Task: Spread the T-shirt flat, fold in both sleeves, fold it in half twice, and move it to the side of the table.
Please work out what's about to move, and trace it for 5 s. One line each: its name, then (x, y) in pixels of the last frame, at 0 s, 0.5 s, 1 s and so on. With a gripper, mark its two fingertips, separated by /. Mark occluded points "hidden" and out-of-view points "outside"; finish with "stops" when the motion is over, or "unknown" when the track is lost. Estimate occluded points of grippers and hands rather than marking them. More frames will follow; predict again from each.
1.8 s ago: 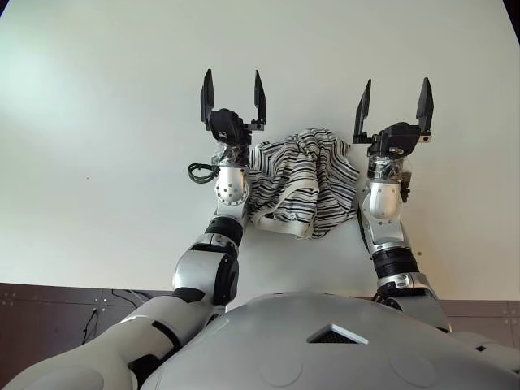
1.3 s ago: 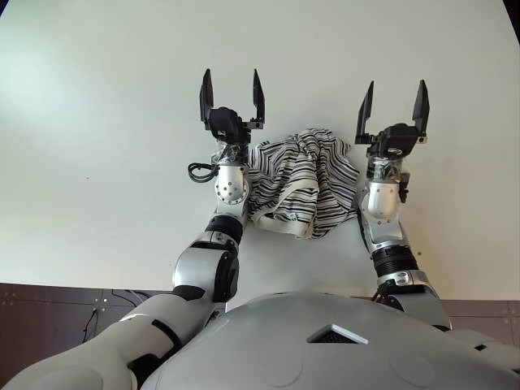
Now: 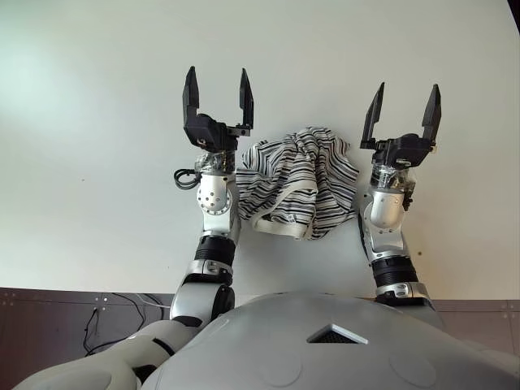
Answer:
black-and-white striped T-shirt: (298, 183) (298, 183) (298, 183) (298, 183) (299, 168) (300, 151) (300, 137) (295, 130) (284, 125) (278, 129) (278, 132)
left gripper: (193, 66)/(243, 67) (205, 41)/(256, 78) (231, 107)/(252, 149) (257, 136)/(265, 177) (248, 129)/(260, 168) (231, 118)/(248, 153) (238, 118)/(258, 154) (258, 128)/(274, 165) (239, 130)/(257, 163) (223, 127)/(244, 158) (210, 102)/(233, 136)
right gripper: (436, 83)/(383, 81) (413, 99)/(366, 129) (374, 121)/(353, 157) (355, 137)/(342, 169) (363, 136)/(347, 170) (376, 132)/(356, 168) (379, 126)/(362, 163) (390, 98)/(372, 134) (413, 76)/(387, 109) (395, 86)/(377, 123) (373, 68)/(353, 111)

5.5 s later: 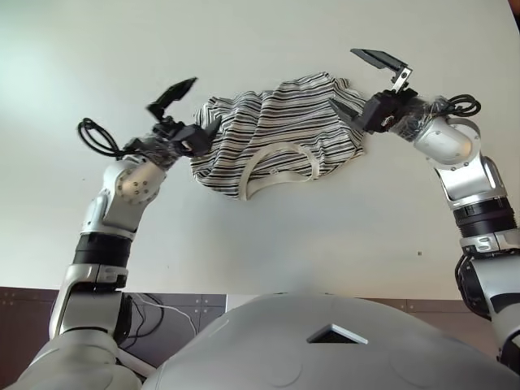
black-and-white striped T-shirt: (279, 135) (297, 143) (316, 150) (316, 150) (316, 150) (317, 148) (320, 143) (319, 137) (316, 131) (313, 126) (318, 115)
left gripper: (197, 77)/(222, 115) (180, 94)/(207, 128) (163, 110)/(192, 141) (225, 185)/(227, 216) (231, 158)/(236, 187) (238, 163)/(238, 179) (245, 165)/(243, 174) (242, 155)/(241, 162) (237, 147)/(237, 154) (234, 148)/(233, 154) (205, 82)/(207, 89)
right gripper: (350, 50)/(328, 98) (383, 76)/(354, 118) (417, 102)/(380, 138) (388, 196)/(382, 227) (388, 167)/(382, 194) (394, 178)/(393, 184) (397, 161)/(395, 168) (394, 148)/(392, 164) (391, 137)/(388, 155) (388, 126)/(388, 135) (417, 53)/(413, 64)

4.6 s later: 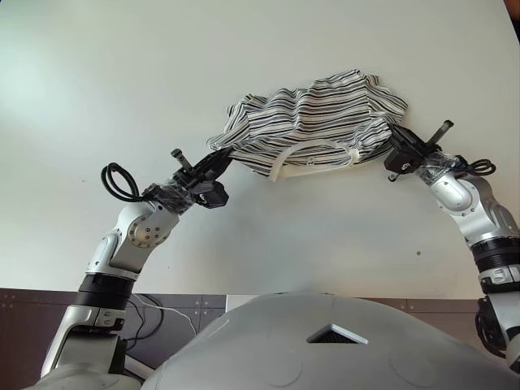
black-and-white striped T-shirt: (312, 125) (319, 113) (304, 116) (283, 123) (262, 130) (263, 130) (265, 129) (265, 128) (265, 128) (284, 116) (305, 26)
left gripper: (233, 148)/(232, 154) (198, 66)/(201, 73) (184, 51)/(188, 58) (175, 54)/(180, 61) (166, 56)/(171, 63) (170, 54)/(176, 61) (187, 61)/(192, 67) (193, 65)/(198, 70) (192, 64)/(197, 70) (185, 43)/(190, 48) outside
right gripper: (388, 124)/(388, 131) (425, 35)/(419, 48) (401, 53)/(392, 70) (361, 97)/(349, 119) (322, 141)/(306, 168) (321, 141)/(311, 168) (319, 127)/(312, 157) (321, 118)/(316, 141) (317, 121)/(315, 130) (380, 54)/(377, 61) outside

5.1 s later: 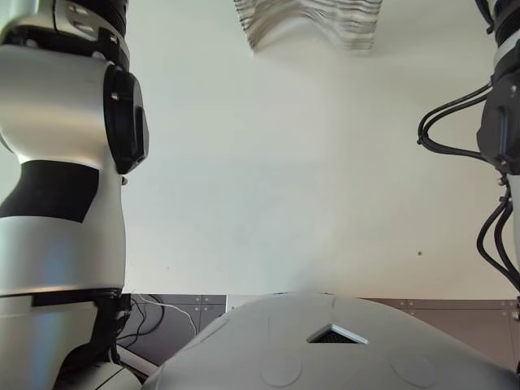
black-and-white striped T-shirt: (309, 4) (302, 28) (299, 64) (310, 137) (307, 156) (305, 157) (297, 164) (294, 178) (294, 193) (292, 192) (293, 181)
left gripper: outside outside (214, 32)/(220, 37) (232, 173)/(232, 182) (225, 210)/(233, 225) (188, 150)/(210, 175) (206, 163)/(220, 184) (210, 182)/(223, 201) (209, 176)/(223, 196) (225, 54)/(236, 85) (227, 53)/(235, 82)
right gripper: outside outside (395, 29)/(390, 30) (406, 156)/(402, 164) (403, 192)/(392, 212) (451, 148)/(420, 181) (417, 155)/(398, 183) (413, 172)/(397, 198) (415, 168)/(398, 196) (369, 55)/(351, 88) (370, 58)/(352, 88)

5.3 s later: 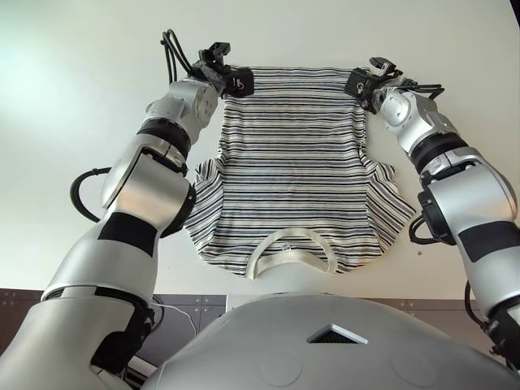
left gripper: (228, 52)/(235, 80) (199, 2)/(218, 28) (132, 199)/(160, 214) (168, 201)/(179, 220) (184, 193)/(186, 213) (186, 191)/(186, 203) (182, 195)/(181, 202) (187, 170)/(189, 175) (255, 194)/(255, 199) (232, 182)/(243, 201) (214, 173)/(234, 202)
right gripper: (370, 60)/(353, 88) (396, 18)/(364, 49) (383, 80)/(347, 114) (388, 85)/(351, 117) (393, 92)/(357, 123) (396, 97)/(360, 127) (396, 101)/(362, 130) (400, 103)/(366, 132) (403, 106)/(368, 133) (412, 102)/(377, 129) (426, 116)/(392, 143)

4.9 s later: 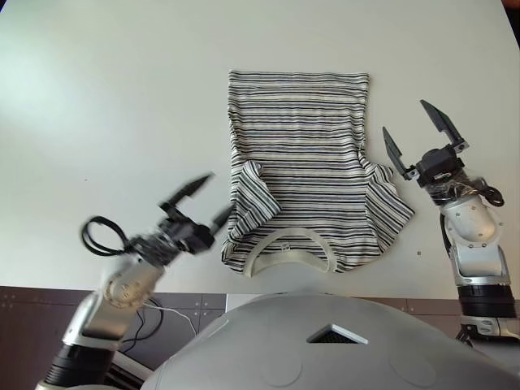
black-and-white striped T-shirt: (302, 175) (302, 175) (310, 181) (298, 176) (295, 174) (295, 174) (295, 174) (295, 174) (296, 173) (297, 172) (291, 171)
left gripper: (214, 173)/(234, 203) (218, 171)/(236, 200) (246, 196)/(257, 223) (225, 185)/(237, 210) (216, 177)/(231, 203) (206, 156)/(229, 182) (203, 144)/(230, 172) (203, 143)/(231, 171) (207, 145)/(234, 173) (214, 149)/(237, 177) (227, 160)/(246, 188)
right gripper: (420, 100)/(383, 126) (448, 181)/(425, 209) (423, 208)/(415, 234) (420, 189)/(410, 212) (434, 182)/(422, 206) (402, 203)/(393, 227) (399, 189)/(393, 215) (397, 197)/(396, 211) (394, 195)/(396, 202) (392, 180)/(394, 188) (332, 205)/(336, 212)

